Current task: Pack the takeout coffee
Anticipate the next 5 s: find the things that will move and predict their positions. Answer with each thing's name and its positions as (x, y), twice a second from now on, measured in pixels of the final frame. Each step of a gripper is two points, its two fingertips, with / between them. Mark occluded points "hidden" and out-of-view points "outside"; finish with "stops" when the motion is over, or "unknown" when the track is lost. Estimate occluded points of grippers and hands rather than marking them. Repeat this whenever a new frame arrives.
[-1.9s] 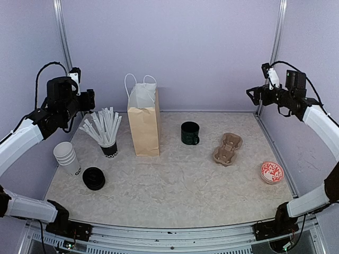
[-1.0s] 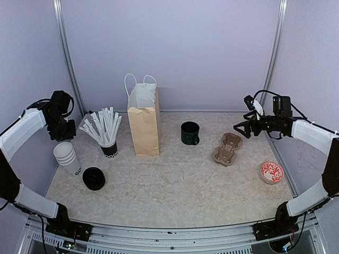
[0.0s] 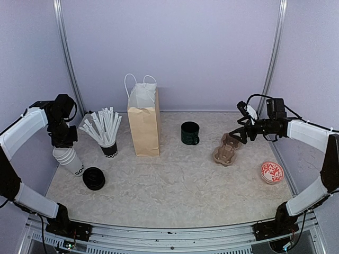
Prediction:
white paper cup: (66, 157) (66, 150) (69, 145) (72, 136) (86, 109) (131, 114) (175, 164) (184, 178) stops
stack of white paper cups: (70, 162) (68, 155) (73, 151) (79, 150) (79, 150) (79, 150) (79, 150) hidden (79, 150) (79, 150) hidden
robot's left gripper: (70, 146)/(72, 146) (71, 147)/(71, 147) (78, 139)/(78, 139) (77, 129)/(77, 129) (80, 93)/(80, 93) (144, 94)/(144, 94) (181, 164)/(181, 164) (191, 182)/(192, 183) (162, 155)/(171, 162) (88, 162)/(100, 163) (79, 172)/(87, 171)
robot's right gripper: (230, 134)/(238, 122) (228, 136)/(237, 124) (228, 136)/(236, 124) (227, 138)/(235, 126) (226, 137)/(234, 125) (227, 137)/(235, 126) (227, 139)/(235, 127) (226, 142)/(234, 130) (226, 141)/(234, 130) (225, 143)/(232, 131) (225, 144)/(232, 132)

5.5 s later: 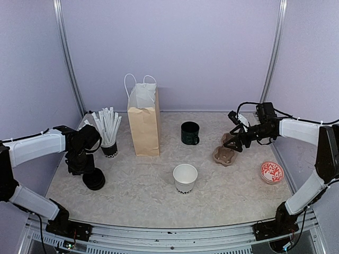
black plastic lid: (93, 177) (93, 177) (93, 175) (120, 150) (164, 124) (185, 106) (191, 104) (193, 106) (193, 109) (198, 122) (201, 135)
robot's left gripper: (80, 173)/(89, 172) (82, 178)/(87, 177) (83, 177)/(85, 177) (95, 156)/(97, 156) (162, 122)/(163, 122) (181, 105)/(182, 104) (188, 107)/(188, 107) (189, 108)/(189, 108) (189, 111)/(191, 110) (173, 141)/(182, 141) (161, 169)/(170, 172)
robot's right gripper: (224, 145)/(231, 133) (223, 146)/(229, 134) (222, 146)/(229, 134) (221, 145)/(227, 133) (219, 111)/(219, 105) (206, 105)/(198, 105) (199, 101)/(191, 102) (197, 103)/(191, 105) (196, 105)/(191, 106) (198, 121)/(198, 115) (206, 134)/(205, 122)

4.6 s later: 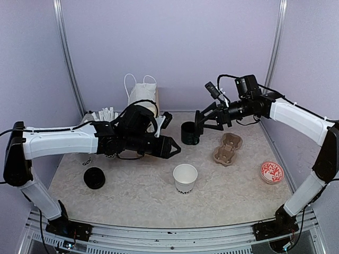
white paper cup: (185, 178) (187, 178) (191, 180) (197, 182) stops
black plastic lid: (199, 124) (201, 137) (203, 153) (202, 168) (199, 172) (200, 168) (200, 170) (199, 173) (197, 177) stops
robot's left gripper: (171, 148)/(180, 150) (162, 170)/(171, 174) (179, 169)/(188, 173) (159, 157)/(171, 159) (155, 148)/(167, 150) (154, 149)/(165, 151) (152, 150)/(164, 152) (151, 151)/(163, 153) (146, 155)/(158, 156) (162, 160)/(173, 161) (181, 171)/(190, 173)
robot's right gripper: (199, 124)/(200, 117) (206, 137)/(205, 125) (205, 160)/(201, 146) (204, 174)/(198, 160) (201, 179)/(195, 164) (202, 173)/(197, 158) (202, 177)/(197, 161) (200, 180)/(195, 165) (199, 185)/(192, 165) (204, 161)/(204, 145) (211, 170)/(213, 163)

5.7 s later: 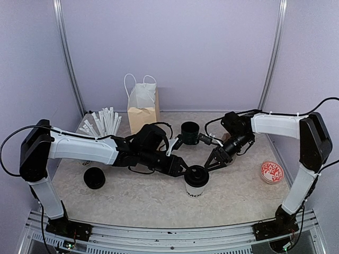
black plastic lid: (197, 176) (196, 176) (196, 176) (196, 176) (194, 177) (193, 176) (192, 178) stops
robot's left gripper: (182, 170)/(190, 172) (184, 171)/(190, 172) (183, 169)/(192, 171) (176, 169)/(183, 170) (178, 174)/(184, 174) (179, 173)/(183, 173) (181, 168)/(188, 169) (170, 164)/(181, 166) (166, 182)/(176, 181) (168, 181)/(177, 181) (170, 179)/(179, 179)
robot's right gripper: (205, 170)/(206, 167) (205, 172)/(205, 171) (205, 173)/(206, 171) (208, 175)/(208, 172) (206, 178)/(206, 176) (205, 181)/(206, 180) (203, 191)/(203, 189) (204, 191)/(204, 187) (204, 172)/(205, 170) (203, 174)/(203, 173) (202, 176)/(203, 175)

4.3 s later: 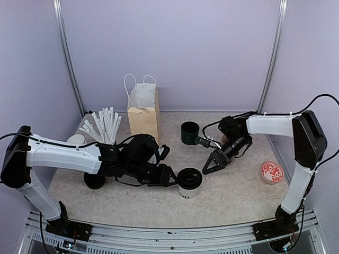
white paper cup: (189, 184) (189, 184) (189, 184) (189, 184) (189, 184) (189, 184) (189, 184) (189, 184) (192, 179) (219, 152) (263, 138)
black plastic lid: (190, 178) (190, 178) (190, 178) (190, 177) (190, 177) (190, 177) (190, 177) (189, 178) (193, 173) (222, 143) (265, 131)
robot's left gripper: (168, 182)/(178, 182) (169, 180)/(178, 180) (169, 178)/(178, 177) (171, 177)/(179, 176) (170, 172)/(179, 173) (164, 125)/(182, 131) (137, 89)/(159, 92) (112, 80)/(135, 79) (115, 83)/(137, 83) (114, 83)/(136, 84) (120, 79)/(139, 82)
robot's right gripper: (204, 173)/(204, 172) (202, 176)/(203, 174) (202, 176)/(202, 175) (202, 177)/(203, 176) (203, 175)/(205, 170) (202, 154)/(203, 139) (197, 169)/(191, 149) (192, 185)/(187, 166) (190, 184)/(186, 169) (223, 142)/(226, 130) (262, 133)/(271, 127)

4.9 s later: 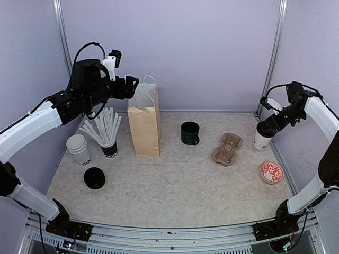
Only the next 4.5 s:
white paper cup: (263, 137) (257, 149) stops
stack of white paper cups: (79, 150) (79, 150) (79, 150) (79, 150) (79, 150) (79, 150) (79, 150) (77, 151) (73, 146) (72, 144)
black plastic lid: (266, 129) (260, 141) stops
robot's left gripper: (118, 79)/(138, 81) (121, 104)/(137, 107) (89, 127)/(102, 125) (81, 133)/(88, 132) (82, 136)/(92, 136) (75, 137)/(83, 135) (80, 140)/(85, 140) (82, 141)/(83, 141) (77, 134)/(77, 134) (76, 131)/(76, 131)
robot's right gripper: (262, 130)/(270, 124) (256, 141)/(265, 137) (255, 140)/(267, 134) (251, 124)/(261, 116) (246, 128)/(255, 120) (242, 130)/(251, 123) (242, 131)/(250, 123) (241, 131)/(249, 124) (239, 131)/(247, 124) (236, 130)/(244, 123)

